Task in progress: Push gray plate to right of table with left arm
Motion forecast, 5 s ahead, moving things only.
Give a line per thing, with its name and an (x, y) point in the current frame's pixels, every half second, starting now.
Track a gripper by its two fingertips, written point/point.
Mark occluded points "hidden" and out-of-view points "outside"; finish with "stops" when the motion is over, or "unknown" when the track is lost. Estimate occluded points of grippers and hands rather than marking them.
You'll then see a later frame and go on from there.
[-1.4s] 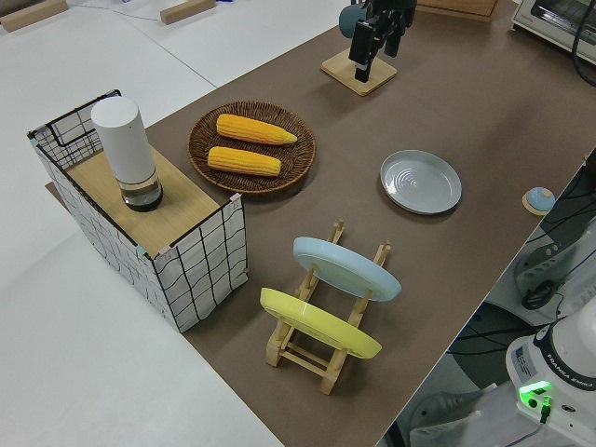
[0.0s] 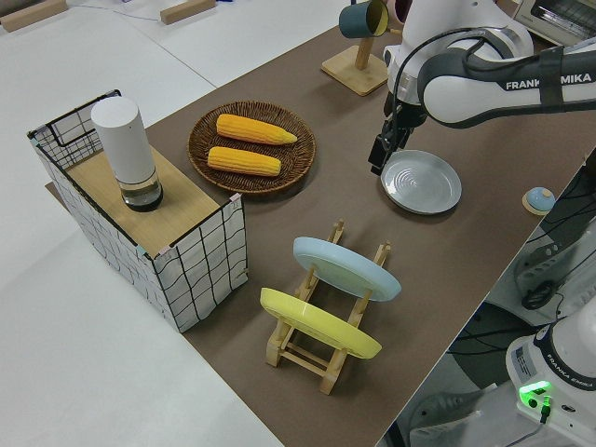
gray plate: (421, 182) (421, 182) (421, 182) (421, 182) (420, 181) (419, 180) (421, 175) (439, 150) (462, 129) (477, 117) (487, 107)
black robot gripper: (375, 173)/(399, 147) (380, 192)/(403, 167) (383, 204)/(404, 180) (387, 211)/(405, 191) (390, 212)/(404, 197) (394, 207)/(403, 197) (401, 199)/(405, 194) (427, 174)/(431, 170) (454, 155)/(458, 150) (472, 143)/(475, 138) (482, 135)/(485, 130)

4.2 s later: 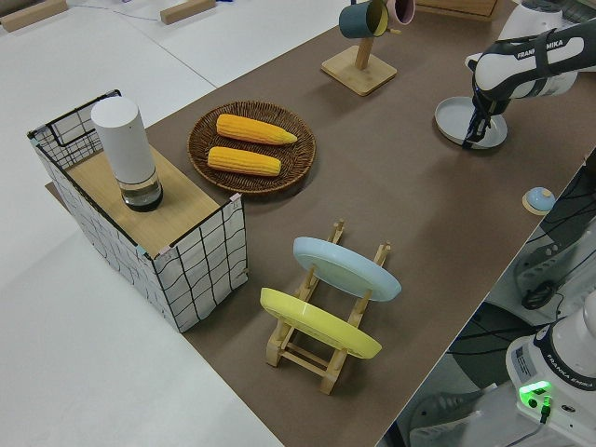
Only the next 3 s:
gray plate: (471, 122) (481, 113) (491, 104) (497, 98) stops
black robot gripper: (466, 147)/(468, 142) (476, 140)/(479, 135) (487, 132)/(489, 127) (493, 124)/(498, 117) (492, 115)/(501, 103) (482, 101)/(494, 85) (452, 78)/(466, 60)

